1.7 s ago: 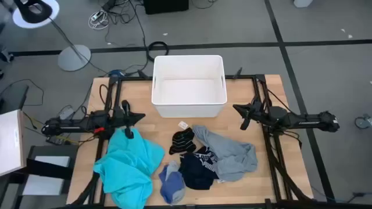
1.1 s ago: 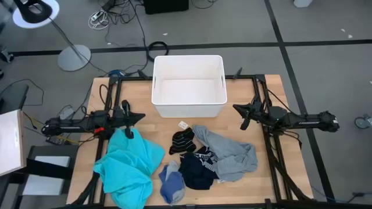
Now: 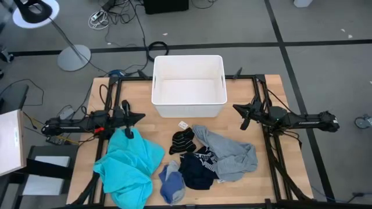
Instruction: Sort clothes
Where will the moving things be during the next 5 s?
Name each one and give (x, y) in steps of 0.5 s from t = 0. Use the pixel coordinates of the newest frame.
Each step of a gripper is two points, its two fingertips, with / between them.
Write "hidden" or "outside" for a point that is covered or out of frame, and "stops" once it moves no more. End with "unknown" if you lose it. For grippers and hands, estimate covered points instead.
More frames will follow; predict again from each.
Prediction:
robot's right gripper: (233, 105)/(233, 105) (233, 105)/(233, 105) (233, 105)/(233, 105) (233, 105)/(233, 105) (233, 105)/(233, 105) (233, 104)/(233, 104) (237, 99)/(237, 99) (238, 100)/(238, 100) (224, 105)/(224, 105) (193, 123)/(193, 120) (181, 139)/(182, 132)

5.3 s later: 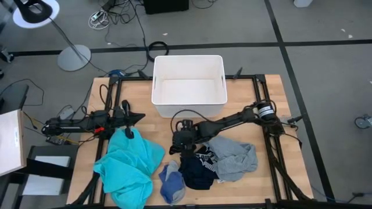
black striped sock: (183, 145) (181, 145) (175, 134) (174, 137) (175, 144) (174, 139) (172, 136) (169, 113) (181, 81) (194, 100) (194, 101)
black striped sock with tag: (183, 137) (183, 138) (177, 129) (176, 132) stops
robot's right gripper: (180, 144)/(180, 137) (180, 144)/(180, 142) (178, 130)/(178, 130) (176, 134)/(176, 133) (176, 141)/(176, 141) (174, 138)/(174, 137) (174, 137)/(174, 136) (168, 111)/(168, 110) (184, 82)/(185, 81) (179, 102)/(181, 97) (174, 133)/(174, 128)

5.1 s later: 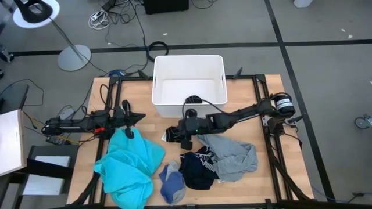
black striped sock with tag: (176, 135) (173, 136) (172, 115) (176, 90) (188, 103) stops
navy garment with white stripes: (198, 169) (198, 169) (198, 169) (198, 169) (198, 169) (198, 169) (198, 169) (198, 169) (199, 159) (201, 119) (204, 79)
robot's right gripper: (174, 134)/(175, 129) (177, 141)/(177, 136) (170, 129)/(170, 129) (184, 83)/(184, 83) (190, 87)/(193, 83) (183, 132)/(184, 125) (185, 155)/(185, 148) (191, 165)/(191, 160) (187, 146)/(187, 146) (187, 83)/(187, 83) (196, 40)/(196, 39)

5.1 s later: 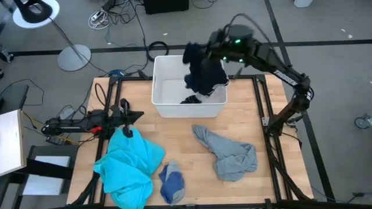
navy garment with white stripes: (205, 71) (201, 81) (197, 91) (195, 95) stops
grey sock: (174, 182) (174, 182) (174, 182) (174, 182) (174, 182) (174, 182) (174, 182) (175, 181) (175, 178) (176, 175) (180, 122)
blue sock with tag: (172, 186) (172, 186) (172, 186) (172, 186) (172, 186) (172, 186) (172, 186) (172, 184) (173, 179) (174, 175) (180, 161)
blue sock: (167, 176) (167, 176) (167, 176) (167, 176) (167, 176) (167, 176) (167, 176) (167, 174) (168, 170) (170, 167) (172, 149)
robot's left gripper: (144, 113)/(144, 113) (137, 108)/(137, 108) (137, 107)/(137, 107) (145, 113)/(145, 113) (164, 135)/(164, 135) (174, 153)/(174, 153) (180, 162)/(180, 162) (177, 157)/(178, 162) (174, 161)/(175, 164) (178, 151)/(178, 151) (188, 111)/(188, 111)
robot's right gripper: (193, 50)/(194, 50) (202, 80)/(204, 77) (209, 88)/(211, 82) (221, 95)/(223, 89) (229, 114)/(232, 108) (225, 138)/(227, 132) stops

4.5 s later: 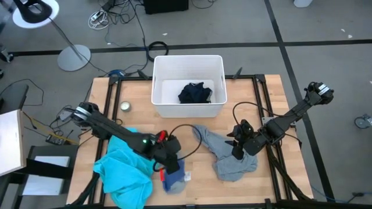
grey sock: (176, 175) (180, 122) (181, 74) (175, 81) (173, 95) (171, 98) stops
blue sock with tag: (174, 175) (180, 161) (184, 149) stops
blue sock: (170, 167) (172, 149) (174, 135) (174, 135) (174, 135) (174, 135) (174, 135) (174, 135) (174, 135) hidden (177, 135)
turquoise shirt: (128, 167) (128, 167) (128, 167) (128, 167) (128, 167) (128, 167) (129, 168) (130, 169) (149, 158) (178, 121) (182, 63)
robot's left gripper: (178, 151)/(178, 151) (188, 111)/(188, 111) (172, 41)/(172, 41) (168, 47)/(169, 48) (158, 78)/(161, 82) (157, 120)/(159, 125) (142, 149)/(145, 153) (145, 161)/(147, 163) (156, 150)/(156, 150) (170, 103)/(170, 103) (166, 31)/(166, 31)

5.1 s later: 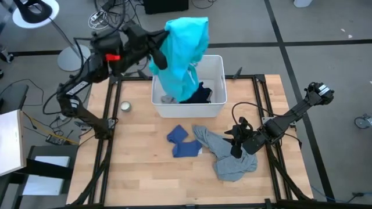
blue sock with tag: (187, 149) (187, 149) (187, 149) (187, 149) (187, 149) (187, 149) (188, 149) (188, 145) (187, 126) (187, 107) (187, 97)
turquoise shirt: (180, 57) (180, 85) (182, 89) stops
robot's left gripper: (167, 30)/(167, 30) (186, 71)/(186, 71) (192, 88)/(195, 92) (188, 86)/(192, 92) (185, 105)/(187, 113) (184, 138)/(185, 145) (177, 145)/(180, 150) (180, 151)/(180, 151) (187, 127)/(187, 127) (182, 73)/(183, 74) (179, 82)/(182, 86)

